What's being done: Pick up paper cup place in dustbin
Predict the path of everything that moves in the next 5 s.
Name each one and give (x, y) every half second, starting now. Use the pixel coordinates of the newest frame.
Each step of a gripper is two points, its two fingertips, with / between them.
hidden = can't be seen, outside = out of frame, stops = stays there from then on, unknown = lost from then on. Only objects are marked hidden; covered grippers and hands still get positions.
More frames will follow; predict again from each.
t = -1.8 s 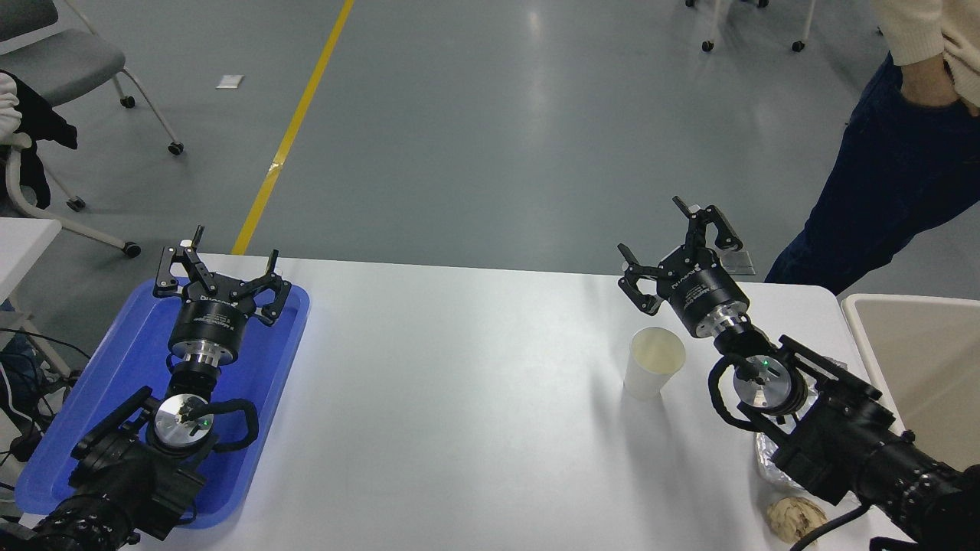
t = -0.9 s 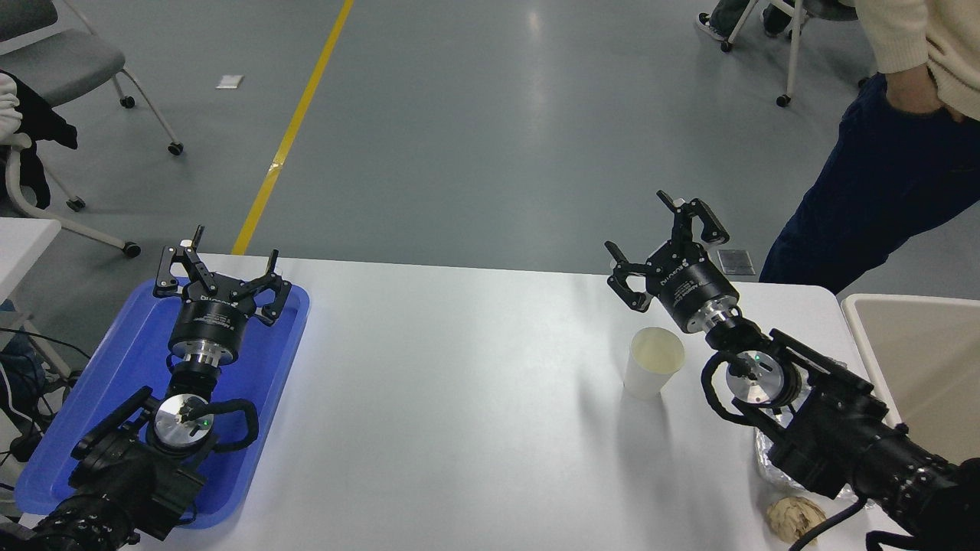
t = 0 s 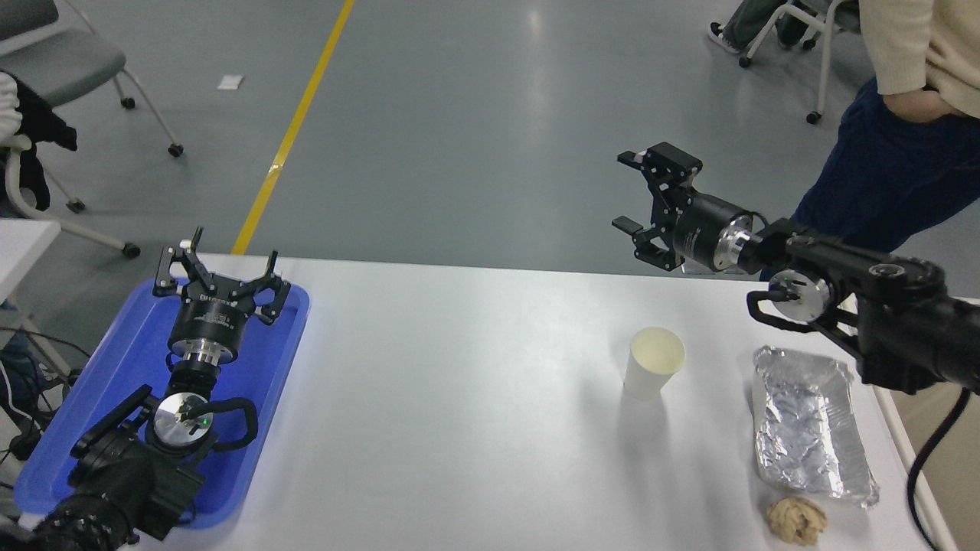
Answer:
robot's right gripper: (620, 155)/(611, 216) (640, 216)/(676, 256) (691, 308)/(753, 318) (729, 361)/(805, 361) (730, 375)/(811, 369) (717, 331)/(791, 325) (679, 321)/(742, 313) (657, 336)/(712, 329) (665, 352)/(716, 346) (682, 357)/(682, 357) (672, 345)/(672, 345)

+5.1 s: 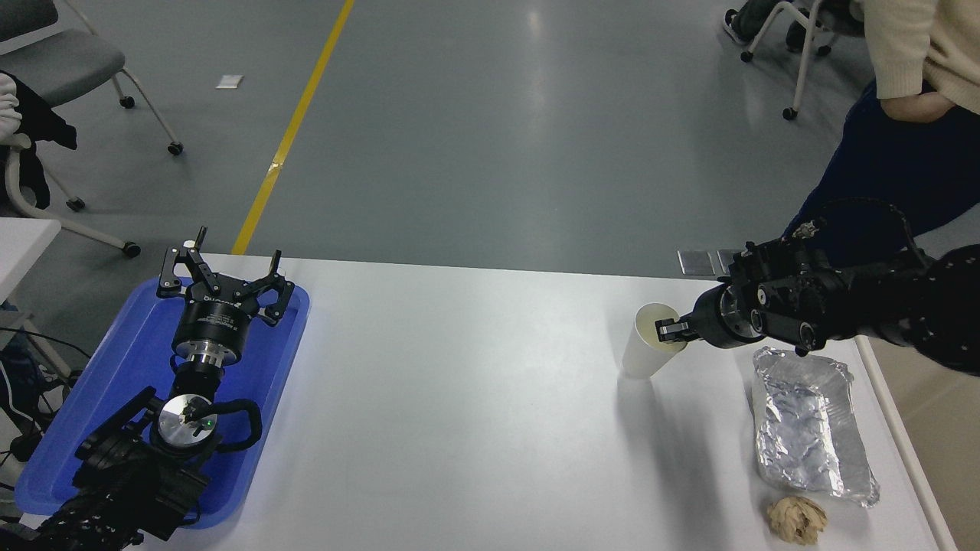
white paper cup: (651, 341) (672, 285) (684, 241) (705, 235) (753, 233) (943, 281) hidden hidden (972, 416) (960, 422) hidden
robot's right gripper: (672, 335)/(672, 335) (692, 276)/(692, 276) (709, 235)/(709, 235) (732, 224)/(732, 224) (775, 226)/(775, 226) (964, 264)/(964, 264) outside outside outside outside (958, 417)/outside

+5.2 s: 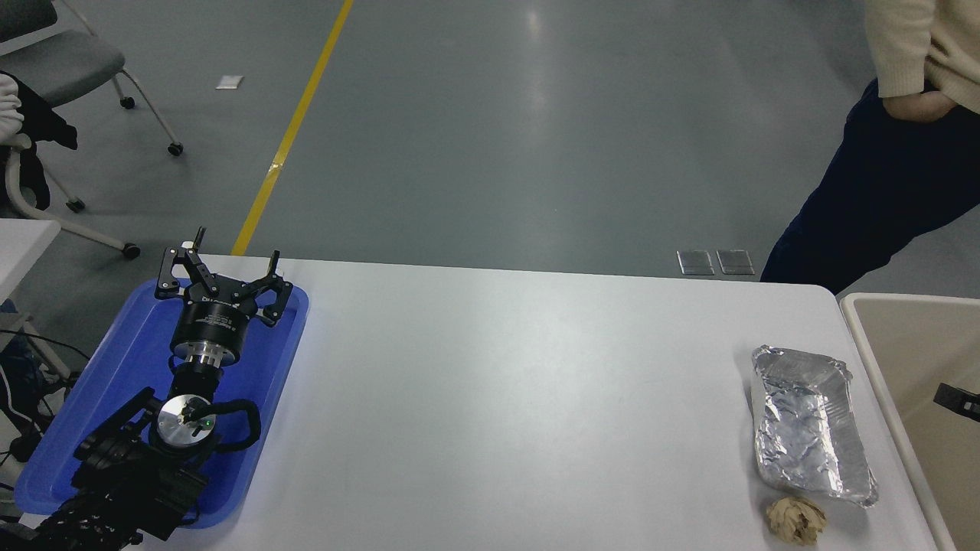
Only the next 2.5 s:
robot's right gripper: (956, 405)/outside (901, 309)/(968, 332) (790, 270)/(851, 280) (692, 282)/(751, 285) (618, 293)/(679, 294) (596, 317)/(661, 314)

